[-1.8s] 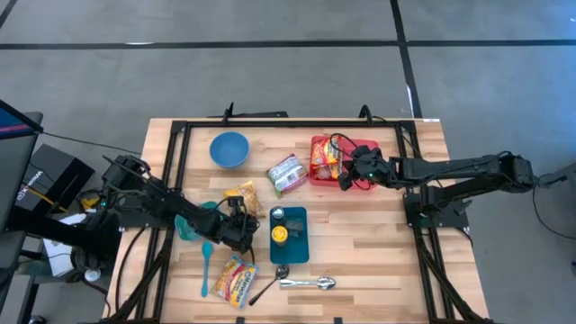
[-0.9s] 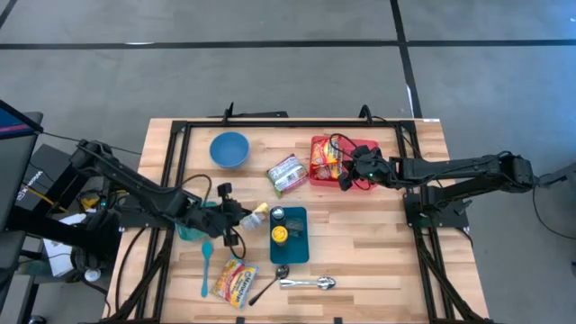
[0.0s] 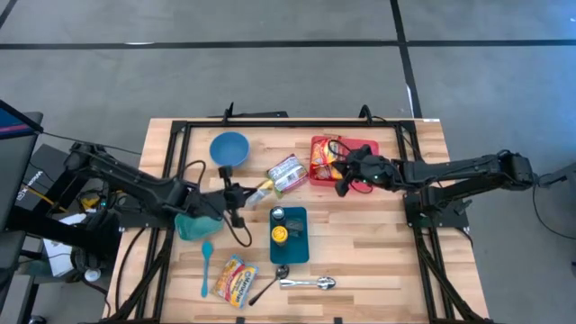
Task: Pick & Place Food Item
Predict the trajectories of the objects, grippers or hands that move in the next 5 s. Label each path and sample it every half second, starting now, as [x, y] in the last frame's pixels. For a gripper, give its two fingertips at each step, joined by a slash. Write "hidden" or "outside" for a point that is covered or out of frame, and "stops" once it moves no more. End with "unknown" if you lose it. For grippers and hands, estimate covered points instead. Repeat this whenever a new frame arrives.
yellow snack bag: [258, 193] [274, 190] [278, 189] [283, 189] [286, 188] [288, 189] [289, 190] [288, 190] [287, 189] [294, 189] [294, 186]
robot's left gripper: [257, 188]/[257, 188] [271, 184]/[271, 184] [275, 185]/[275, 185] [281, 182]/[281, 182] [286, 183]/[286, 183] [288, 183]/[288, 183] [287, 184]/[287, 184] [287, 185]/[287, 185] [287, 185]/[287, 185] [288, 182]/[287, 187] [284, 173]/[284, 186]
robot's right gripper: [331, 163]/[331, 163] [321, 168]/[321, 168] [311, 176]/[311, 176] [310, 179]/[310, 174] [310, 185]/[309, 170] [300, 189]/[300, 174] [295, 188]/[295, 175] [299, 187]/[299, 177] [299, 184]/[299, 180] [299, 182]/[299, 182] [300, 179]/[300, 179]

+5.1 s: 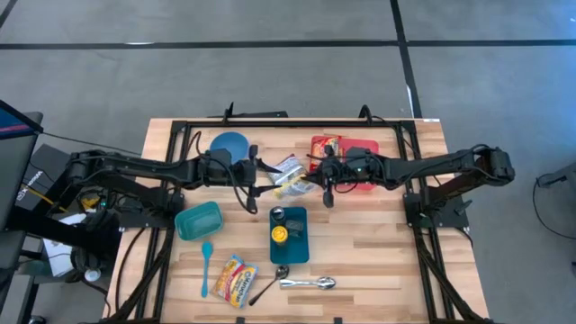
yellow snack bag: [294, 185] [312, 167] [330, 148] [346, 147] [354, 151] [357, 156] [355, 161] [353, 165] [354, 165] [358, 165] [360, 164]
robot's right gripper: [301, 177]/[301, 177] [314, 158]/[314, 158] [337, 140]/[337, 140] [358, 132]/[358, 132] [363, 140]/[363, 140] [361, 144]/[361, 144] [354, 147]/[354, 147] [348, 153]/[348, 153] [353, 150]/[353, 150] [360, 150]/[360, 150] [364, 150]/[364, 150]

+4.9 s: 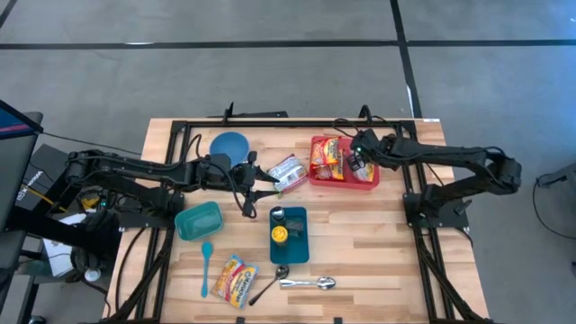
robot's left gripper: [280, 182]/[279, 192] [280, 182]/[279, 192] [280, 182]/[279, 192] [280, 182]/[279, 192] [280, 182]/[279, 192] [280, 182]/[279, 192] [280, 182]/[279, 192] [280, 182]/[279, 192] [280, 182]/[279, 192] [280, 182]/[279, 192] [267, 195]/[266, 204]
robot's right gripper: [364, 150]/[364, 150] [365, 151]/[365, 151] [364, 152]/[368, 150] [360, 151]/[364, 149] [358, 153]/[366, 148] [357, 154]/[363, 149] [353, 157]/[354, 157] [344, 172]/[344, 172] [345, 165]/[345, 165] [343, 162]/[343, 162] [341, 168]/[341, 168]

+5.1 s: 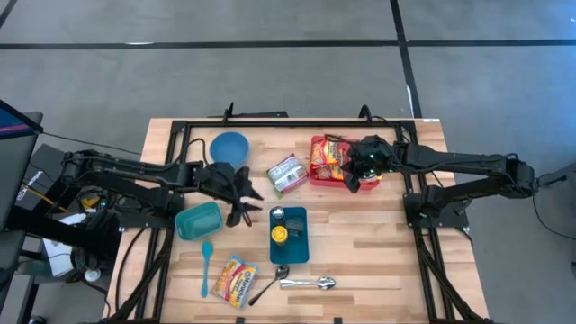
robot's left gripper: [264, 201]/[262, 209] [248, 228]/[245, 236] [248, 243]/[244, 251] [253, 250]/[249, 258] [254, 256]/[250, 263] [250, 259]/[247, 266] [252, 259]/[249, 266] [255, 261]/[251, 268] [258, 260]/[255, 267] [256, 265]/[252, 272] [256, 267]/[253, 274]

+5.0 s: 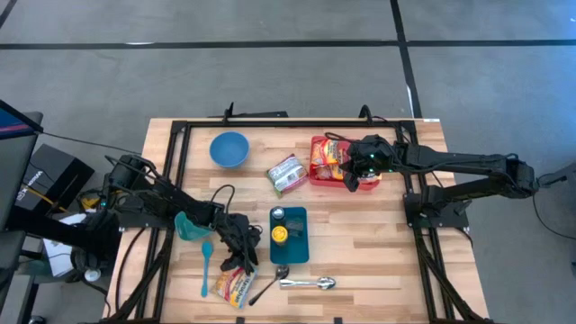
Maruchan ramen packet: [234, 281] [234, 282] [234, 282] [237, 281] [241, 281] [260, 253] [274, 216] [278, 185] [280, 182] [283, 179] [286, 177]
robot's left gripper: [256, 267]/[253, 274] [254, 270]/[250, 276] [253, 272]/[252, 274] [252, 273]/[252, 273] [253, 272]/[253, 272] [259, 252]/[259, 252] [268, 204]/[268, 204] [270, 173]/[270, 173] [271, 169]/[271, 169] [274, 168]/[274, 168] [278, 168]/[278, 168]
robot's right gripper: [339, 167]/[339, 167] [339, 167]/[339, 167] [339, 167]/[339, 167] [339, 167]/[339, 167] [339, 167]/[339, 167] [339, 167]/[339, 167] [335, 163]/[335, 163] [324, 164]/[324, 164] [309, 177]/[309, 177] [309, 181]/[309, 181] [307, 189]/[309, 183]

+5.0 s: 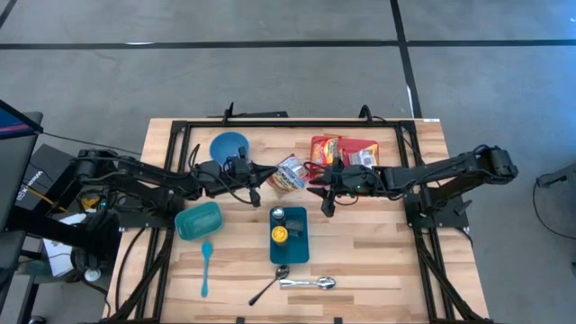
Maruchan ramen packet: [286, 177] [287, 177] [288, 179] [288, 181] [289, 182] [289, 182] [290, 181] [289, 177] [299, 174] [321, 159] [334, 149]
robot's right gripper: [307, 189]/[309, 183] [304, 194]/[308, 180] [299, 192]/[303, 179] [299, 193]/[302, 180] [299, 194]/[301, 187] [300, 192]/[300, 189] [300, 191]/[300, 190] [301, 186]/[301, 186] [304, 180]/[304, 180] [323, 158]/[323, 158] [341, 148]/[341, 148]

